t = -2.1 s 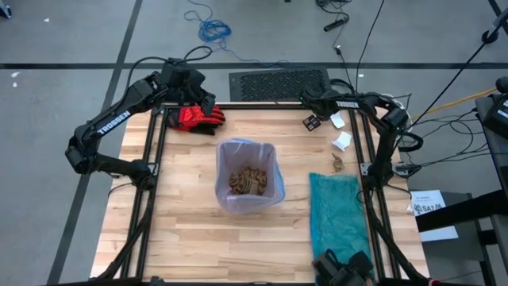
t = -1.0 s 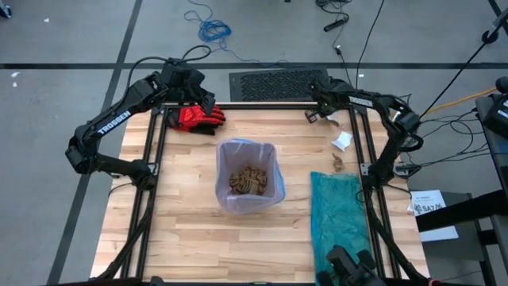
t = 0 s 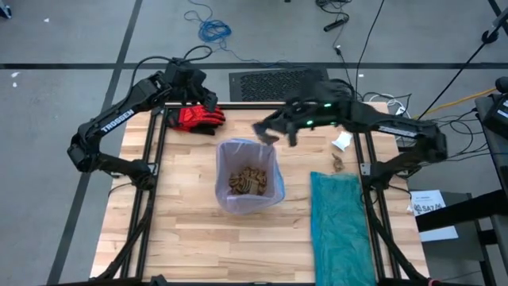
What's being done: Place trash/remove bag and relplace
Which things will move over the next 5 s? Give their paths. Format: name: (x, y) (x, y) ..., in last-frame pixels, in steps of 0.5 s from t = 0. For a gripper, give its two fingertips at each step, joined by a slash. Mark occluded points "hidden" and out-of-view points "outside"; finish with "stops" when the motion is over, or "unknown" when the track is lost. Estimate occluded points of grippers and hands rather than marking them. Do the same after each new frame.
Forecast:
white paper slip: (268, 137) (253, 186) (252, 187) stops
creased white paper: (342, 141) (342, 141) (342, 141) (342, 141) (342, 141) (341, 140) (302, 121) (269, 128) (258, 173) (252, 187) (252, 187)
robot's right gripper: (259, 124)/(259, 124) (246, 147)/(247, 144) (307, 126)/(315, 118) (332, 144)/(340, 137) (332, 149)/(339, 142) (340, 142)/(341, 142) (298, 115)/(298, 115) (269, 132)/(269, 132) (257, 159)/(258, 155) (302, 143)/(310, 135) (334, 159)/(341, 151)

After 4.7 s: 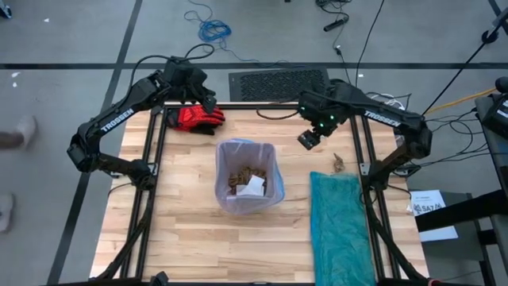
brown paper scrap: (338, 163) (338, 163) (337, 162) hidden (289, 120) (278, 149) (262, 187) (254, 190) stops
robot's left gripper: (215, 94)/(215, 94) (215, 93)/(215, 93) (214, 93)/(214, 93) (214, 93)/(214, 93) (212, 91)/(212, 91) (209, 97)/(209, 97) (210, 97)/(210, 97) (209, 100)/(209, 100) (211, 137)/(211, 137) (215, 140)/(216, 140) (218, 148)/(219, 148)
robot's right gripper: (311, 143)/(320, 136) (337, 164)/(345, 157) (336, 171)/(344, 165) (329, 167)/(333, 165) (304, 144)/(304, 144) (264, 141)/(264, 141) (255, 168)/(257, 163) (266, 156)/(267, 145) (275, 138)/(280, 132) stops

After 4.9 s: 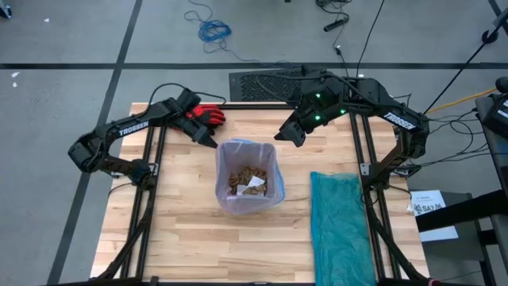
robot's left gripper: (218, 148)/(219, 148) (216, 151)/(218, 152) (221, 160)/(222, 162) (221, 155)/(221, 155) (216, 148)/(216, 148) (216, 151)/(217, 152) (220, 154)/(220, 155) (219, 147)/(219, 147) (209, 160)/(210, 161) (214, 162)/(215, 161) (218, 168)/(218, 167)

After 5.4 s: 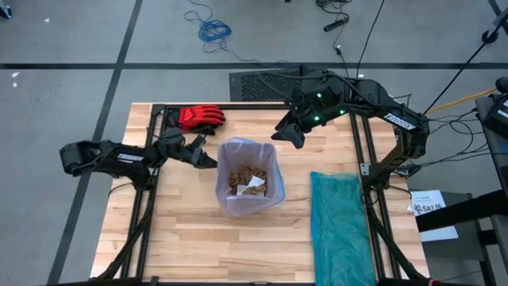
white paper slip: (251, 190) (251, 190) (250, 190) (249, 189) (243, 184) (234, 175) (229, 168) (229, 168) (229, 168) hidden hidden
creased white paper: (252, 187) (253, 187) (254, 186) (254, 185) (249, 180) (240, 171) (234, 164) stops
brown paper scrap: (254, 190) (254, 190) (254, 190) (255, 190) (250, 184) (241, 175) (236, 168) (236, 168) (236, 168) hidden hidden
lavender trash bag: (249, 176) (249, 173) (247, 171) (244, 168) (237, 163) (228, 156) (222, 152) (222, 152) (222, 151) (221, 148) (220, 145)
small gray trash bin: (248, 176) (248, 176) (248, 175) (247, 174) (240, 169) (231, 162) (225, 157) stops
robot's left gripper: (222, 167)/(222, 166) (224, 158)/(224, 158) (221, 149)/(221, 149) (220, 131)/(220, 131) (211, 121)/(211, 121) (211, 126)/(211, 126) (211, 133)/(211, 133) (211, 134)/(211, 134) (212, 132)/(212, 132) (211, 131)/(211, 131) (205, 116)/(205, 116)
robot's right gripper: (272, 137)/(275, 129) (271, 136)/(274, 129) (271, 136)/(274, 128) (269, 131)/(273, 123) (242, 126)/(243, 120) (222, 125)/(221, 121) (220, 115)/(219, 111) (223, 123)/(221, 119) (223, 125)/(221, 122) (222, 109)/(222, 109) (226, 108)/(226, 108)

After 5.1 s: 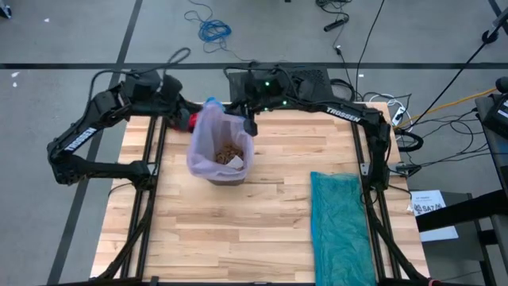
robot's left gripper: (202, 109)/(202, 109) (189, 104)/(189, 104) (188, 103)/(188, 103) (195, 100)/(196, 101) stops
robot's right gripper: (225, 110)/(225, 110) (226, 103)/(226, 103) (231, 98)/(233, 94) (249, 120)/(253, 111) (262, 186)/(266, 176) (247, 195)/(251, 190) (263, 164)/(266, 162) (259, 136)/(261, 134) (257, 126)/(261, 122) (251, 126)/(253, 122) (252, 141)/(252, 138)

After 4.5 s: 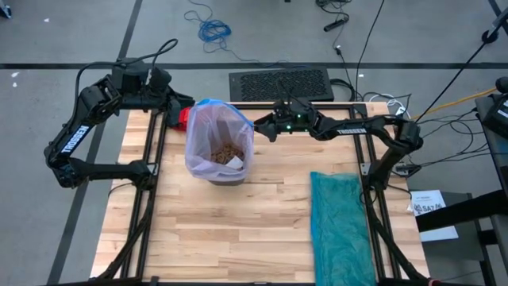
robot's right gripper: (251, 126)/(253, 122) (252, 141)/(252, 138) (251, 144)/(248, 142) (262, 145)/(257, 143) (268, 171)/(269, 165) (251, 166)/(252, 161) (247, 164)/(248, 160) stops

